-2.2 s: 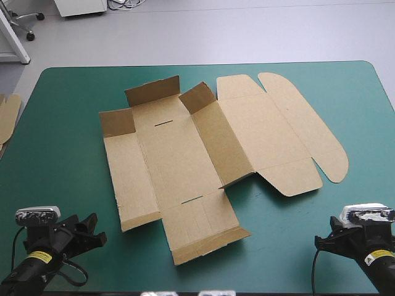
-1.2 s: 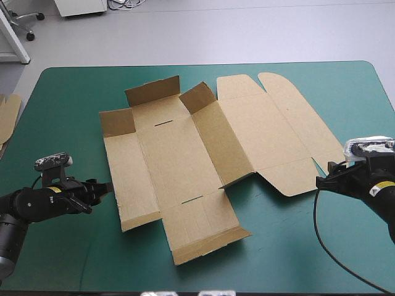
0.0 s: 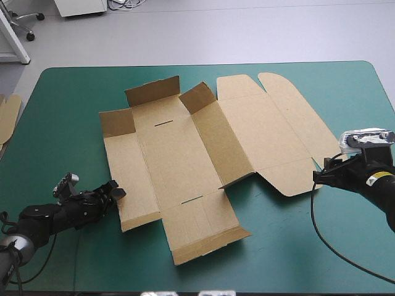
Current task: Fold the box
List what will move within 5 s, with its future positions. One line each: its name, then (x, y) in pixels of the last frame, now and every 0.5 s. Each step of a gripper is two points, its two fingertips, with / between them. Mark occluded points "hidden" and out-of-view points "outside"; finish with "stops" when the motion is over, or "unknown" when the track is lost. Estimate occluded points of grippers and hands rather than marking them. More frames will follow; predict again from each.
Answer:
brown cardboard box: (216, 154) (216, 154) (217, 154) (222, 151) (226, 154) (227, 170) (196, 179) (170, 167) (177, 158) (185, 163) (188, 168)
left gripper: (125, 193)/(120, 199) (130, 183)/(126, 187) (130, 178)/(128, 181) (138, 173)/(136, 176) (138, 159)/(136, 162) (137, 132)/(136, 135) (136, 103)/(135, 107) (148, 78)/(148, 82) (172, 76)/(172, 80) (177, 92)/(177, 97) (181, 94)/(181, 99)
right gripper: (315, 173)/(327, 159) (315, 173)/(327, 159) (315, 174)/(326, 160) (315, 175)/(326, 161) (315, 175)/(326, 161) (314, 176)/(325, 163) (313, 177)/(324, 163) (311, 168)/(321, 156) (309, 149)/(320, 139) (306, 120)/(319, 110) (309, 103)/(322, 96)

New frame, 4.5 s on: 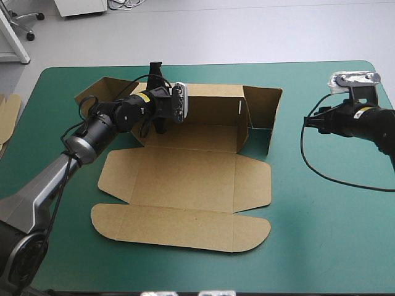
left gripper: (177, 92)/(177, 97) (181, 94)/(181, 99) (182, 91)/(182, 97) (183, 91)/(183, 97) (184, 92)/(183, 98) (184, 92)/(183, 98) (184, 92)/(183, 98) (184, 92)/(183, 98) (186, 93)/(185, 99) (188, 94)/(188, 101) (190, 92)/(190, 99)
right gripper: (306, 120)/(318, 110) (309, 103)/(321, 96) (301, 91)/(308, 84) (286, 87)/(290, 81) (269, 86)/(272, 81) (263, 91)/(266, 85) (257, 103)/(259, 96) (246, 133)/(247, 119) (246, 137)/(243, 122) (246, 141)/(239, 125) (239, 139)/(233, 122)

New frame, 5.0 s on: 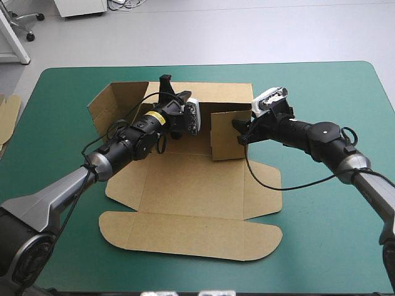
brown cardboard box: (191, 168) (191, 168) (198, 169) (199, 169) (200, 170) (201, 171) (205, 179) (209, 186) stops
left gripper: (190, 92)/(189, 99) (191, 92)/(190, 99) (196, 90)/(195, 96) (197, 90)/(196, 96) (197, 91)/(197, 97) (198, 91)/(198, 102) (203, 95)/(204, 120) (181, 98)/(184, 130) (86, 56)/(99, 88) (36, 70)/(53, 88) (51, 117)/(58, 123)
right gripper: (239, 139)/(233, 122) (239, 133)/(237, 117) (239, 128)/(240, 114) (240, 124)/(244, 113) (242, 121)/(249, 112) (242, 121)/(250, 112) (240, 122)/(248, 114) (240, 123)/(247, 115) (240, 122)/(247, 115) (241, 121)/(249, 114) (245, 120)/(252, 114)

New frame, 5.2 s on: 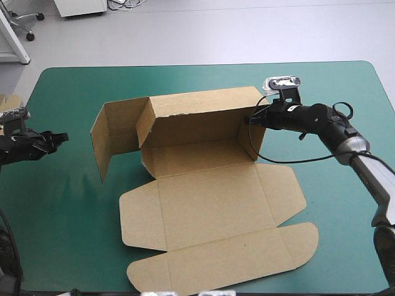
brown cardboard box: (209, 187) (222, 195) (234, 193) (234, 195) (231, 193) (229, 190) (226, 183) (225, 179) (225, 179) (230, 174) (239, 163)
left gripper: (66, 134)/(68, 138) (68, 145)/(70, 149) (70, 145)/(71, 149) (70, 144)/(72, 148) (70, 144)/(72, 148) (71, 143)/(72, 147) (72, 142)/(73, 147) (72, 142)/(73, 146) (72, 142)/(73, 146) (73, 141)/(74, 145) (75, 138)/(76, 142)
right gripper: (247, 120)/(254, 114) (255, 118)/(262, 114) (263, 110)/(270, 107) (261, 108)/(269, 105) (259, 103)/(269, 100) (261, 97)/(274, 93) (268, 114)/(281, 106) (262, 117)/(275, 109) (253, 115)/(268, 109) (258, 110)/(272, 104) (275, 95)/(286, 91)

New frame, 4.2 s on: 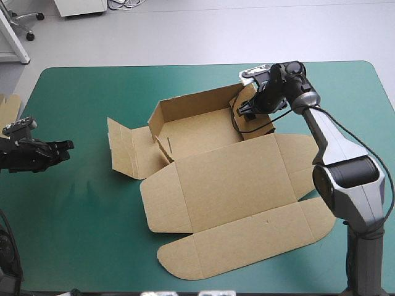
brown cardboard box: (225, 179) (234, 169) (244, 158) (253, 158) (256, 159) (256, 157) (256, 156) (256, 155) (254, 154) (252, 153) (250, 152)
left gripper: (72, 142)/(73, 146) (74, 139)/(75, 144) (76, 137)/(77, 141) (97, 130)/(98, 134) (151, 123)/(151, 127) (168, 113)/(168, 117) (172, 103)/(172, 107) (176, 94)/(176, 98) (181, 88)/(181, 93) (186, 83)/(186, 88) (189, 83)/(189, 88)
right gripper: (249, 117)/(265, 110) (266, 103)/(279, 98) (283, 89)/(293, 85) (298, 84)/(305, 82) (299, 90)/(306, 87) (297, 91)/(304, 88) stops

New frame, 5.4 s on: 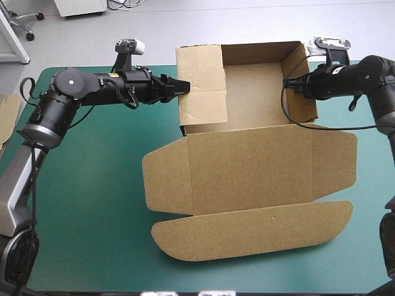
brown cardboard box: (249, 150) (239, 149) (238, 151) (235, 157) (233, 163) (230, 168) (227, 172) (225, 171) (221, 175) (219, 177) (218, 177)
left gripper: (189, 84)/(189, 89) (188, 84)/(188, 89) (189, 92)/(186, 95) (184, 94)/(179, 95) (178, 96)/(172, 95) (177, 99)/(170, 98) (175, 102)/(168, 101) (172, 106)/(166, 104) (172, 112)/(166, 111) (172, 115)/(165, 115) (175, 114)/(160, 112)
right gripper: (296, 88)/(303, 86) (287, 90)/(295, 88) (285, 91)/(293, 89) (284, 94)/(291, 92) (283, 97)/(290, 96) (281, 103)/(289, 102) (277, 107)/(285, 106) (271, 108)/(278, 106) (264, 113)/(272, 111) (260, 116)/(269, 115) (260, 115)/(276, 113)

